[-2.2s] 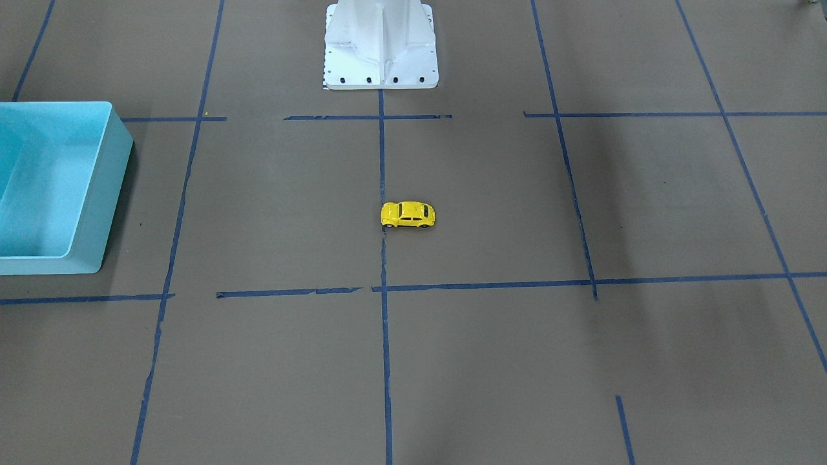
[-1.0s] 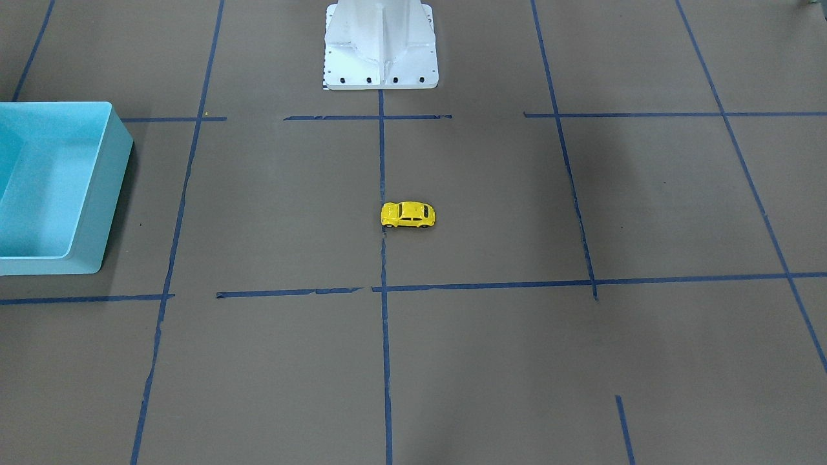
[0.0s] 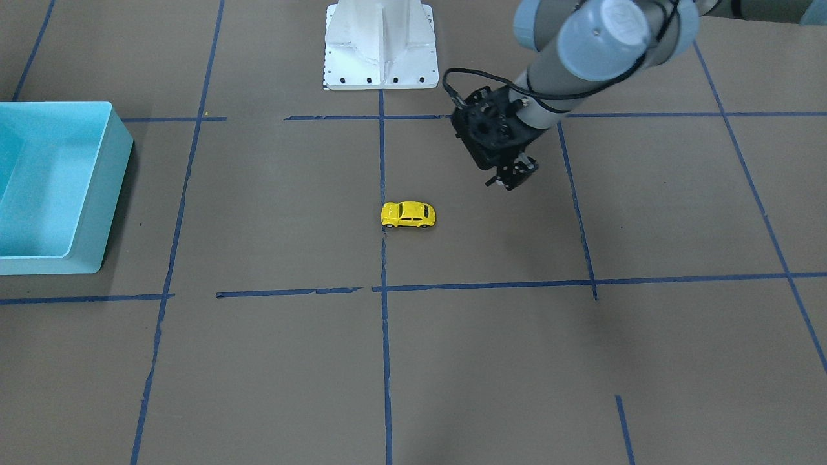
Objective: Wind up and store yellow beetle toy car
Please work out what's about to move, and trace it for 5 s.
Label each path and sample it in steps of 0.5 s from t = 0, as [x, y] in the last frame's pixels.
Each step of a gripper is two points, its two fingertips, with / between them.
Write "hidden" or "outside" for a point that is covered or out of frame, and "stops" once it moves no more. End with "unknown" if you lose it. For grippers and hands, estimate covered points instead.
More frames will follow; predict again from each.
robot's left gripper: [489, 181]/[461, 137] [418, 170]/[405, 128] [416, 198]/[415, 159] [409, 229]/[407, 192] [407, 228]/[405, 199] [405, 222]/[405, 204] [392, 217]/[392, 201] [391, 217]/[391, 201] [396, 220]/[395, 203] stops

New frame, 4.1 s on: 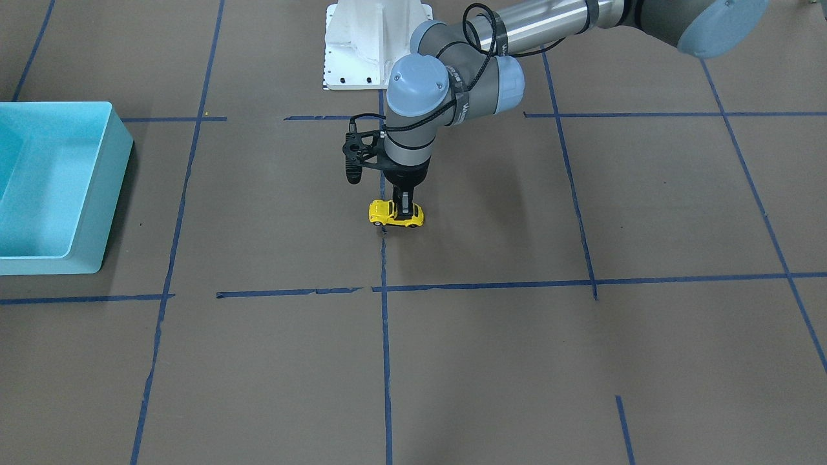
yellow beetle toy car: [397, 213] [398, 214] [398, 215] [399, 216] [403, 216] [406, 217] [410, 216] [415, 216] [419, 215] [423, 215] [427, 214]
robot's left gripper: [396, 220]/[395, 204] [396, 220]/[395, 204] [397, 221]/[396, 205] [398, 222]/[398, 206] [401, 222]/[400, 206] [404, 223]/[403, 207] [408, 223]/[406, 207] [412, 222]/[411, 206] [417, 221]/[416, 205] [422, 221]/[420, 205] [427, 220]/[426, 205]

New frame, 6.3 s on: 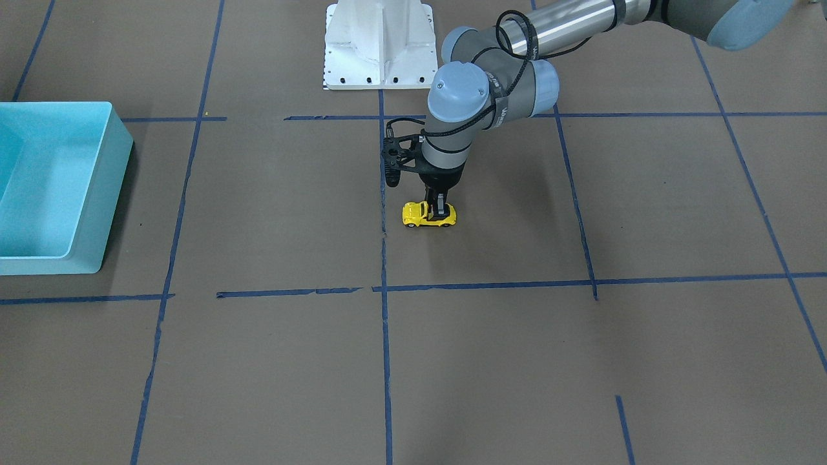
yellow beetle toy car: [429, 214] [433, 214] [437, 213] [439, 213] [439, 213] [441, 213] [444, 211] [446, 211] [447, 211] [447, 211] [439, 209]
robot's left gripper: [429, 220]/[427, 205] [435, 220]/[433, 204] [439, 219]/[437, 204] [439, 219]/[437, 204] [439, 219]/[437, 204] [442, 218]/[440, 203] [446, 217]/[444, 201] stops

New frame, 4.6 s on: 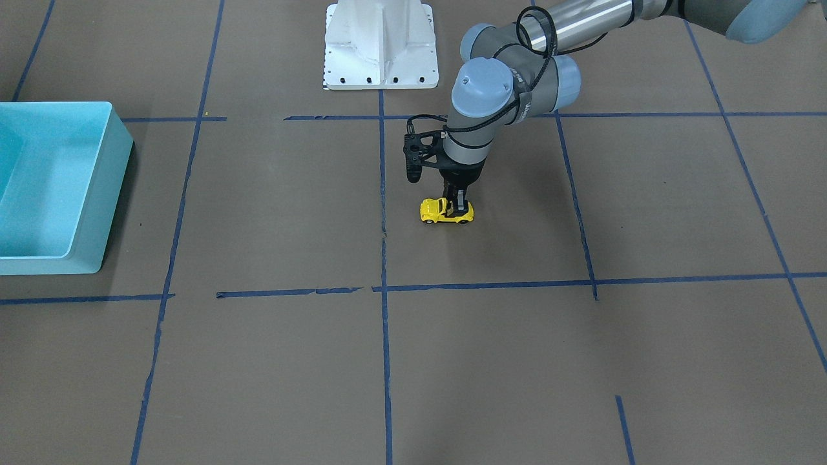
yellow beetle toy car: [447, 211] [436, 208] [424, 206] [386, 203] [278, 201] [169, 198] [150, 198] stops
robot's left gripper: [447, 217]/[445, 201] [454, 214]/[452, 199] [456, 212]/[454, 196] [456, 218]/[454, 181] [456, 218]/[454, 181] [457, 219]/[455, 183] [511, 239]/[499, 200] [623, 259]/[593, 216] [751, 259]/[707, 221] outside/[821, 181] outside
robot's right gripper: outside outside outside outside outside outside outside outside [40, 121]/outside [105, 137]/[83, 181] [136, 154]/[124, 195]

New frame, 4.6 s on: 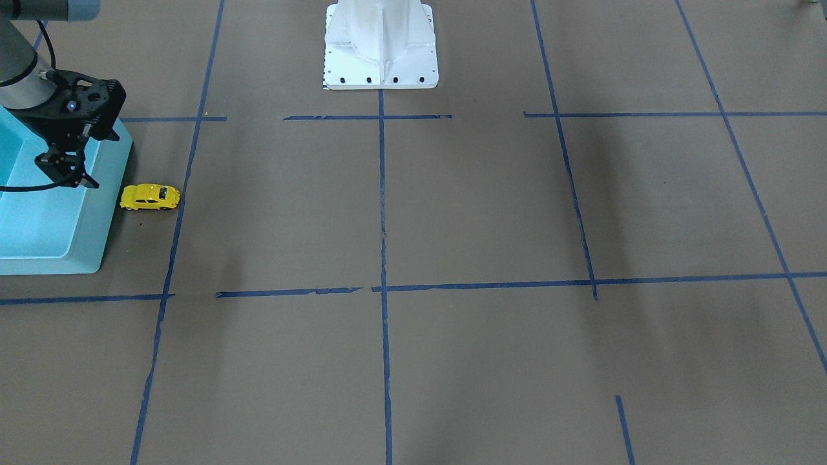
yellow beetle toy car: [150, 198] [150, 198] [150, 198] [150, 198] [150, 198] [150, 198] [156, 187] [123, 160] [74, 133] [8, 162] [14, 175]
robot's right gripper: [116, 142]/[97, 185] [138, 158]/[127, 199] [139, 168]/[129, 208] [141, 173]/[132, 213] [147, 174]/[139, 213] [152, 177]/[146, 215] [154, 180]/[150, 199] [155, 136]/[151, 157] [66, 119]/[61, 141] [1, 152]/outside [3, 188]/outside

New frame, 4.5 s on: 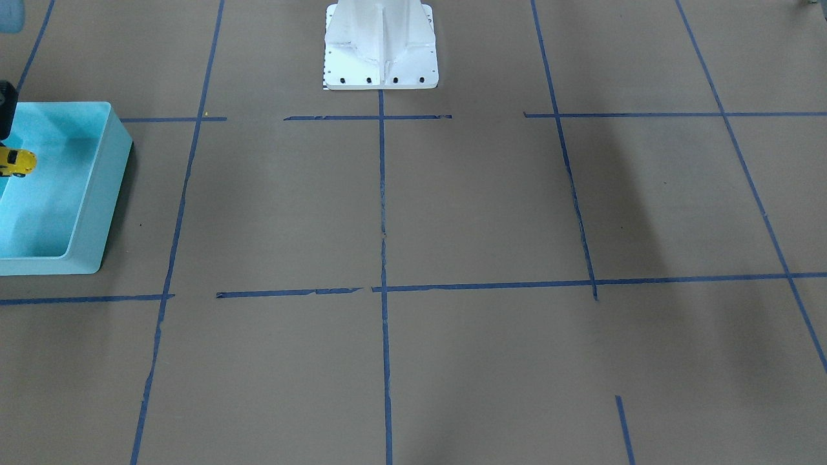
yellow beetle toy car: [8, 161] [14, 175] [21, 188] [27, 201] stops
robot's right gripper: [1, 151]/outside [3, 188]/outside [6, 187]/outside [7, 183]/outside [9, 173]/outside [1, 152]/outside outside outside outside outside outside

